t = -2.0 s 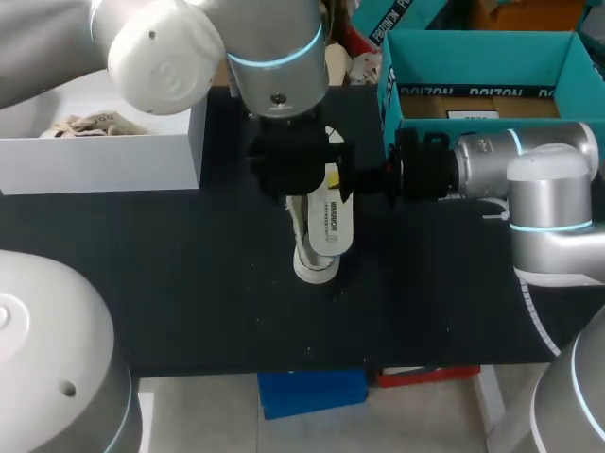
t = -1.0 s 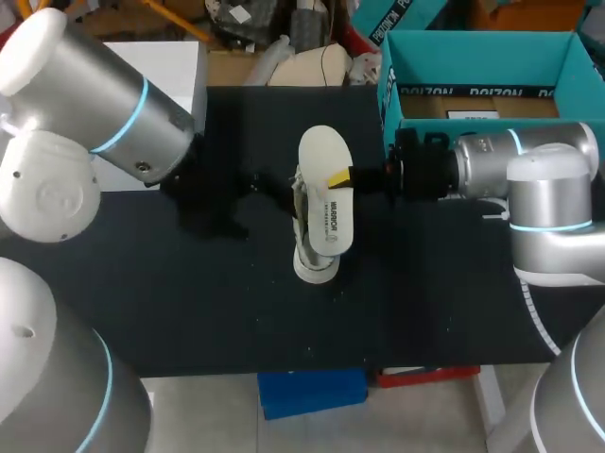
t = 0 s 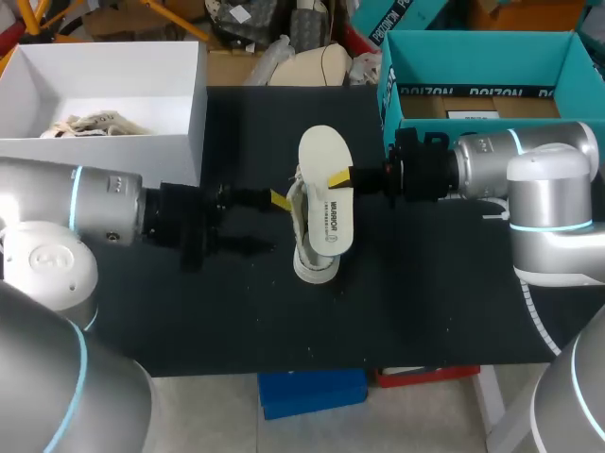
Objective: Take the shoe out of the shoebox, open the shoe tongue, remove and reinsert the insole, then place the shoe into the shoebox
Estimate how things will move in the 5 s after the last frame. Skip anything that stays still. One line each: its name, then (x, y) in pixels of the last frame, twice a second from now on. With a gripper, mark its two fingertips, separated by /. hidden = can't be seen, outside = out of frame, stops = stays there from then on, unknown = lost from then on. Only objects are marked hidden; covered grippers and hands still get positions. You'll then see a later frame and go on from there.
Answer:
white insole: (326, 191) (326, 191) (326, 191) (327, 191) (328, 192) (319, 210) (303, 240) (298, 256) (297, 268) (299, 274) (294, 269)
robot's left gripper: (291, 210)/(277, 244) (300, 206)/(304, 227) (320, 196)/(321, 207) (327, 199)/(327, 207) (331, 200)/(331, 202) (326, 224)/(326, 226) (299, 259)/(297, 261) (298, 260)/(296, 261) (295, 275)/(293, 277) (296, 280)/(294, 282) (293, 273)/(291, 275)
robot's right gripper: (326, 185)/(327, 187) (326, 185)/(327, 187) (326, 185)/(327, 187) (326, 185)/(327, 187) (327, 184)/(327, 186) (336, 171)/(342, 185) (363, 168)/(380, 190) (366, 170)/(383, 191) (367, 189)/(394, 199) (379, 207)/(412, 215) (399, 230)/(433, 240)

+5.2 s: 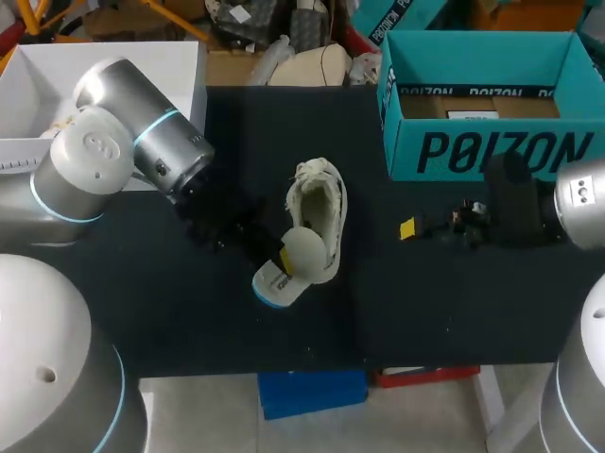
white insole: (292, 266) (299, 259) (306, 251) (313, 240) (318, 231) (319, 228) (318, 232) (318, 232) (318, 229) stops
robot's left gripper: (290, 272)/(288, 274) (292, 271)/(290, 273) (308, 255)/(306, 256) (315, 249)/(313, 250) (320, 243)/(317, 244) (326, 235)/(320, 239) (325, 240)/(309, 252) (313, 254)/(310, 256) (316, 241)/(313, 243) (317, 235)/(314, 237) (322, 244)/(318, 246)

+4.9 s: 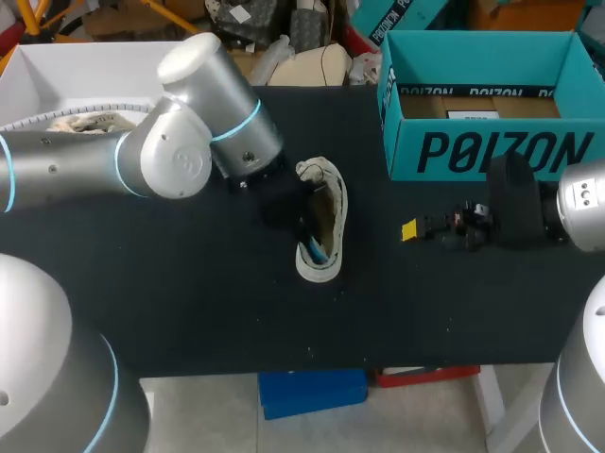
robot's left gripper: (321, 243)/(318, 245) (334, 220)/(305, 233) (309, 236)/(309, 236) (308, 244)/(308, 244) (317, 254)/(317, 254) (325, 206)/(325, 206) (307, 163)/(307, 163) (327, 170)/(327, 170) (313, 210)/(313, 210) (304, 205)/(287, 212) (307, 196)/(261, 212)

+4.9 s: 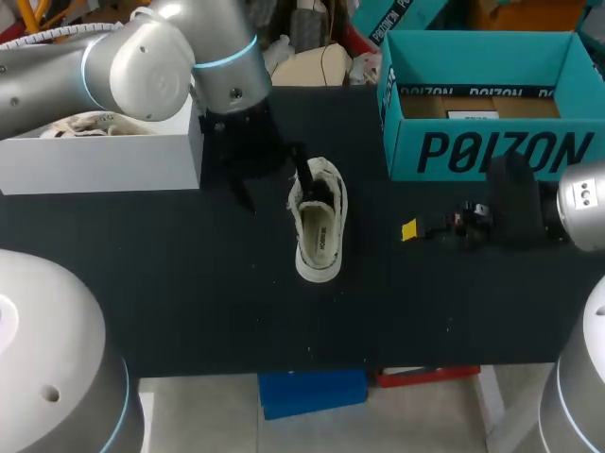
white insole: (319, 227) (319, 227) (319, 227) (319, 227) (319, 227) (319, 227) (319, 227) (319, 227) (319, 227) (320, 220) (320, 199)
black and white sneaker: (318, 220) (318, 220) (318, 220) (318, 220) (318, 220) (318, 220) (318, 220) (318, 220) (318, 220) (320, 212) (314, 178)
robot's left gripper: (306, 196)/(261, 212) (307, 196)/(261, 212) (307, 196)/(261, 212) (296, 203)/(265, 208) (299, 203)/(279, 205) (306, 214)/(289, 215) (304, 222)/(297, 222) (302, 223)/(301, 223) (302, 223)/(301, 223) (304, 222)/(303, 222) (301, 180)/(300, 180)

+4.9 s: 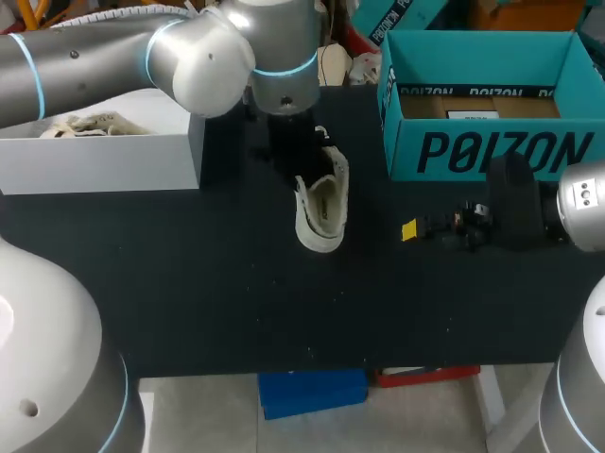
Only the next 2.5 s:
black and white sneaker: (319, 190) (297, 129) (211, 76) (175, 77) (140, 78) (112, 78)
robot's left gripper: (304, 191)/(303, 191) (285, 131)/(283, 132) (208, 83)/(207, 84) (147, 69)/(146, 70) (111, 71)/(111, 72) (118, 91)/(118, 92)

